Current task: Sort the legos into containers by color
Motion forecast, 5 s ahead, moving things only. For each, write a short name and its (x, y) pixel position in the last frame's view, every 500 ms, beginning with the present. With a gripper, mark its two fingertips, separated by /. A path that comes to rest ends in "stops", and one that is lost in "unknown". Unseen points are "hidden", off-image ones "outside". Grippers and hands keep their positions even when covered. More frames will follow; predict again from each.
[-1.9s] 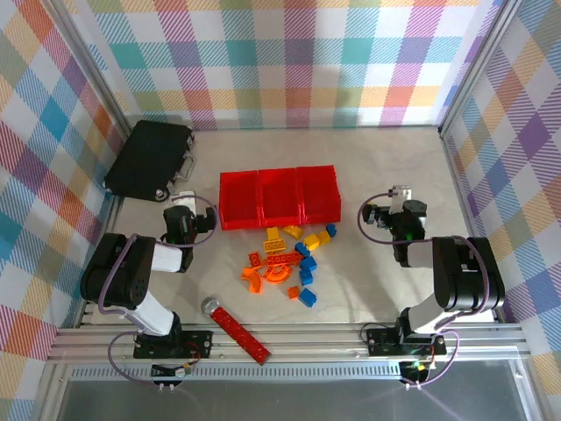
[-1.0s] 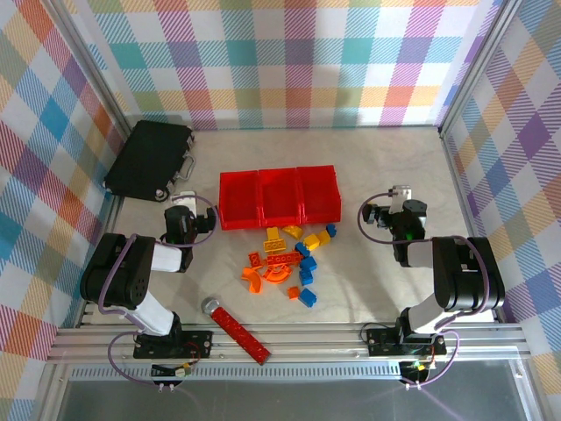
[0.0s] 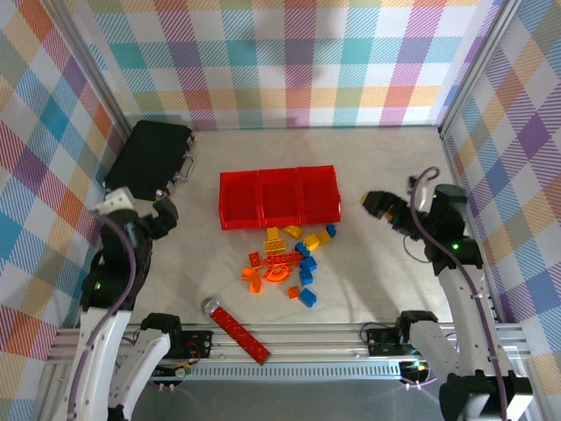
blue lego brick: (306, 277) (306, 277) (306, 277) (306, 277) (306, 277) (306, 277) (307, 278) (310, 262) (315, 221) (318, 189) (316, 189)
robot's left gripper: (128, 217)/(162, 200) (157, 246)/(187, 233) (182, 247)/(209, 240) (184, 256)/(212, 252) (183, 261)/(210, 258) (185, 262)/(212, 259) stops
robot's right gripper: (363, 198)/(381, 209) (301, 268)/(327, 268) (291, 272)/(318, 269) (294, 276)/(316, 272) (294, 278)/(313, 275) (297, 280)/(312, 276) (300, 278)/(310, 276) (304, 271)/(314, 268) (318, 207)/(329, 205) (310, 191)/(319, 189) (313, 190)/(322, 188)

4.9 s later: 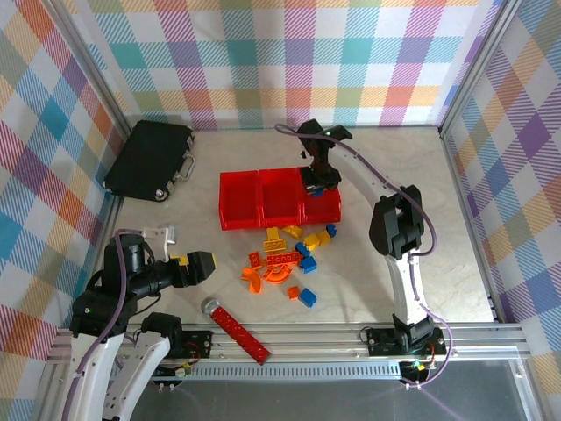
robot's right gripper: (313, 191)/(322, 189) (311, 186)/(320, 184) (308, 182)/(318, 180) (306, 181)/(319, 178) (315, 177)/(332, 175) (329, 238)/(349, 237) (319, 274)/(342, 269) (302, 274)/(324, 266) (297, 271)/(320, 261) (299, 272)/(317, 263) (304, 269)/(315, 264)

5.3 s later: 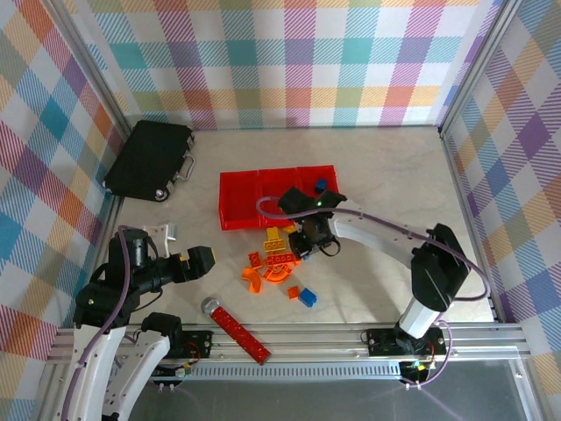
blue lego brick: (309, 251) (319, 182) (317, 179) (320, 179) (322, 189) (323, 201) stops
robot's right gripper: (301, 252)/(313, 246) (306, 184)/(319, 181) (302, 183)/(314, 180) (312, 180)/(324, 177) (307, 185)/(323, 182) (307, 178)/(325, 174) (316, 200)/(336, 196) (310, 255)/(330, 248) (309, 290)/(331, 281) (303, 306)/(322, 292) (302, 305)/(315, 294)

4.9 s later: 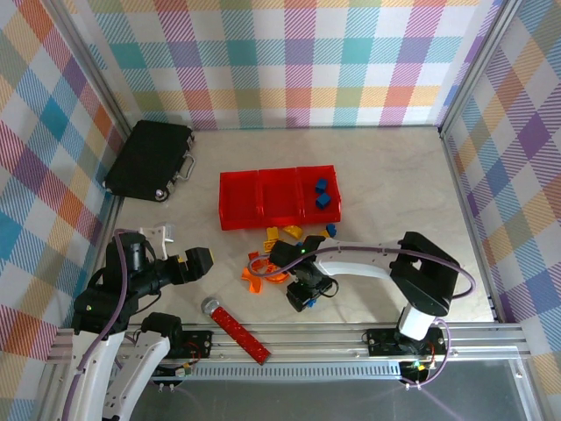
blue lego brick: (307, 297) (309, 297) hidden hidden hidden (312, 191) (315, 192) stops
robot's right gripper: (301, 305)/(316, 293) (306, 300)/(313, 294) (301, 258)/(309, 252) (307, 181)/(316, 178) (305, 187)/(315, 184) (306, 188)/(318, 185) (306, 184)/(319, 181) (318, 205)/(334, 204) (332, 232)/(353, 236) (328, 228)/(345, 230) (326, 226)/(341, 227)

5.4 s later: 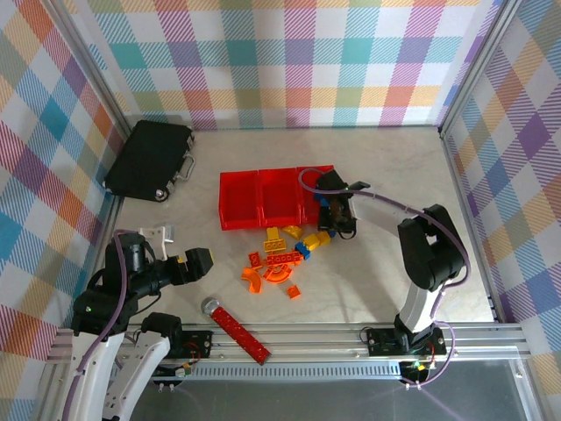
small rounded blue lego: (331, 230) (331, 230) (331, 230) (334, 230) (335, 216) (325, 193) (313, 189) (311, 188) stops
robot's right gripper: (325, 227)/(339, 228) (327, 224)/(339, 225) (328, 226)/(339, 226) (332, 227)/(339, 227) (333, 218)/(340, 218) (315, 185)/(322, 184) (307, 184)/(313, 183) (310, 184)/(319, 184) (305, 182)/(317, 181) (318, 193)/(330, 193) (329, 237)/(345, 239)

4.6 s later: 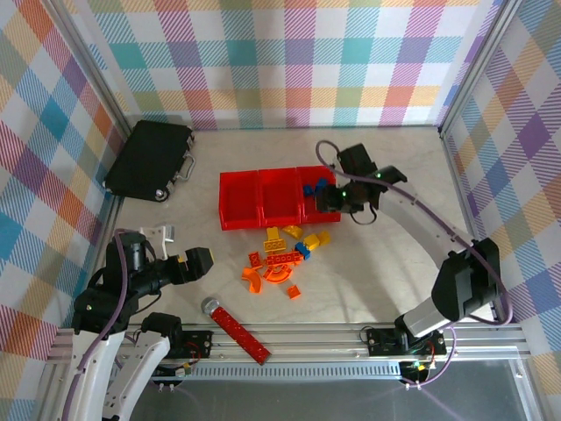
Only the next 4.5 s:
small rounded yellow lego: (324, 238) (324, 238) (324, 238) (324, 238) (325, 238) (329, 238) (331, 239) (332, 239) (332, 239) (336, 224)
robot's right gripper: (320, 205)/(332, 206) (328, 237)/(345, 239) (323, 231)/(339, 230) (321, 232)/(336, 230) (318, 235)/(333, 234) (323, 237)/(338, 235) (325, 238)/(340, 236) (324, 239)/(338, 237) (327, 238)/(337, 237) (332, 230)/(341, 229)

